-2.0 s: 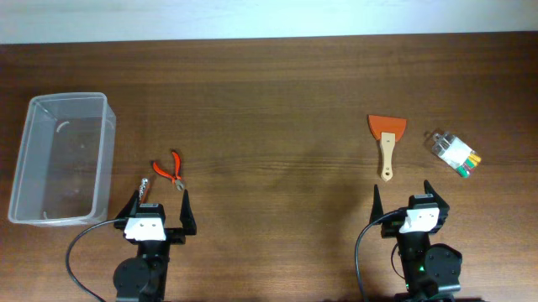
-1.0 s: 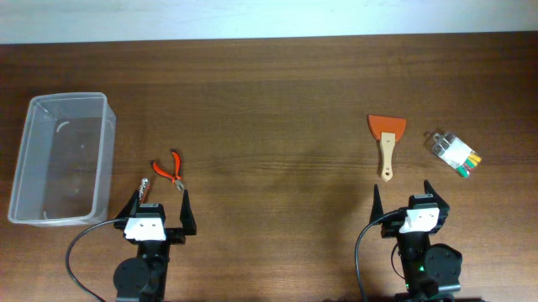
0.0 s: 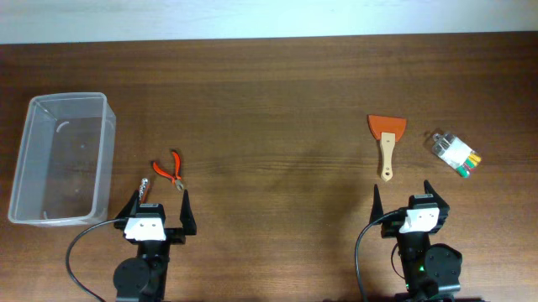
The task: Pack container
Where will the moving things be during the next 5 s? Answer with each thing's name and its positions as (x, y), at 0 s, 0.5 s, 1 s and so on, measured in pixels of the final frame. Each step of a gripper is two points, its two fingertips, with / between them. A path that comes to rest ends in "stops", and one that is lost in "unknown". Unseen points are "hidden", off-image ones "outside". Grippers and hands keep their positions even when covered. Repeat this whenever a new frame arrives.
robot's left gripper: (139, 191)/(184, 190) (139, 191)/(184, 190) (129, 196)/(175, 192) (81, 197)/(125, 170) (52, 231)/(73, 185) (50, 243)/(61, 199) (64, 242)/(74, 205) (67, 243)/(78, 208) (68, 239)/(76, 212) (66, 232)/(71, 214) (68, 218)/(68, 217)
robot's right gripper: (377, 186)/(423, 182) (377, 186)/(422, 182) (368, 185)/(406, 185) (366, 155)/(408, 159) (359, 159)/(401, 164) stops

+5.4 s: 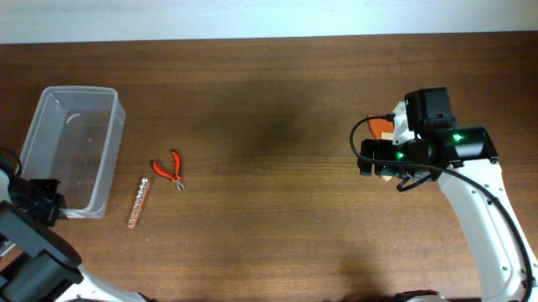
clear plastic container: (71, 152) (103, 101) (230, 93) (256, 122) (281, 151) (282, 167) (282, 168) (278, 164) (275, 154) stops
robot's left gripper: (68, 217)/(68, 216) (68, 153)/(68, 152) (162, 121)/(163, 121) (196, 137)/(197, 137) (216, 156)/(217, 156) (217, 172)/(218, 172) (214, 181)/(215, 180) (207, 182)/(215, 181) (196, 185)/(216, 182) (195, 183)/(215, 180) (199, 156)/(220, 154)
robot's right gripper: (360, 162)/(402, 166) (377, 156)/(422, 160) (428, 148)/(479, 167) (445, 155)/(496, 179) stops

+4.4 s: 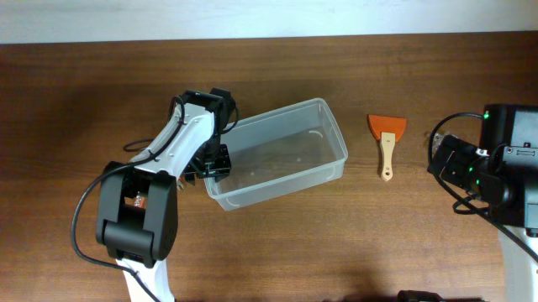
robot's left gripper: (195, 184)/(216, 181) (199, 161)/(219, 159) (189, 128)/(213, 125) (87, 111)/(141, 92) (65, 120)/(119, 95) (70, 119)/(124, 97) stops
robot's right gripper: (443, 156)/(495, 179) (443, 156)/(495, 179) (407, 155)/(456, 164) (361, 155)/(361, 155) (342, 162)/(342, 162) (338, 162)/(338, 162) (326, 162)/(326, 162) (328, 177)/(328, 177) (323, 166)/(323, 166) (327, 180)/(327, 180) (327, 182)/(327, 182)

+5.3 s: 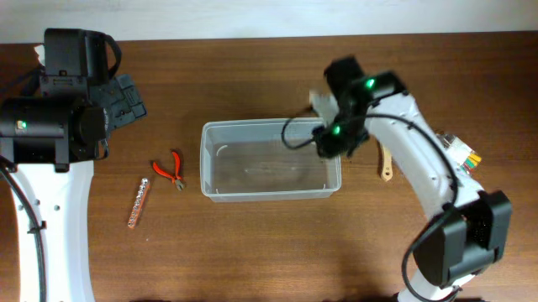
orange scraper with wooden handle: (387, 146) (387, 146) (387, 146) (387, 146) (387, 146) (387, 146) (387, 146) (386, 145) (386, 144) (385, 142) (367, 114)
robot's left gripper: (73, 120)/(126, 98) (73, 121)/(126, 99) (88, 148)/(134, 127) (92, 170)/(134, 146) stops
robot's right gripper: (318, 151)/(331, 145) (412, 94)/(463, 100) (425, 184)/(479, 197) (397, 168)/(441, 179) (380, 160)/(418, 168) (375, 163)/(411, 168) (369, 159)/(403, 161) (374, 161)/(389, 162) (377, 164)/(383, 164) (379, 163)/(381, 163) (387, 111)/(389, 111)

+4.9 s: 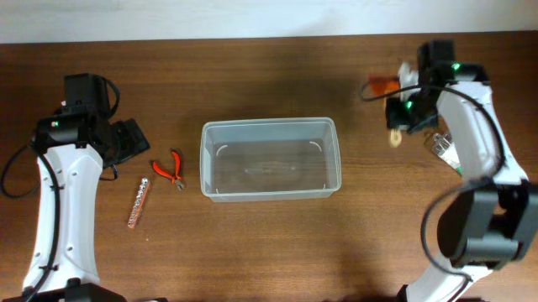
orange scraper with wooden handle: (390, 109) (274, 134) (269, 156) (276, 173) stops
robot's right gripper: (389, 132)/(391, 132) (302, 151)/(303, 149) (291, 163)/(291, 161) (291, 186)/(295, 164) (297, 132)/(324, 98) (415, 119)/(466, 119) outside (500, 131)/outside (460, 154)/(488, 134) (445, 157)/(467, 135) (439, 165)/(459, 144)

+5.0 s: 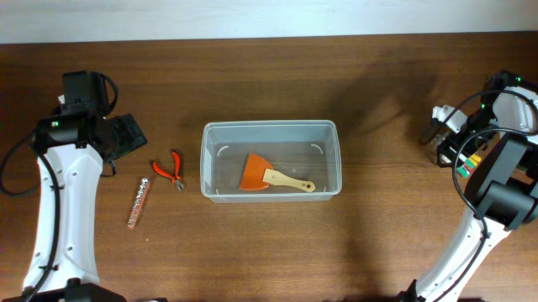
clear pack of coloured tools: (456, 154) (456, 154) (456, 154) (453, 143) (445, 110) (304, 113) (277, 161) (280, 175) stops
robot's left gripper: (88, 161)/(131, 139) (88, 160)/(131, 138) (88, 160)/(131, 138) (88, 160)/(131, 138) (86, 161)/(129, 139) (85, 159)/(128, 137) (85, 159)/(128, 137) (85, 159)/(128, 137) (86, 158)/(130, 138) (109, 186)/(153, 177) (115, 189)/(155, 196)
robot's right gripper: (439, 165)/(459, 144) (442, 163)/(457, 148) (444, 161)/(455, 150) (443, 159)/(454, 150) (429, 112)/(445, 102) (304, 117)/(313, 96) (273, 170)/(276, 151) (277, 189)/(282, 166) (271, 147)/(286, 111) (389, 68)/(438, 50) (385, 79)/(430, 66)

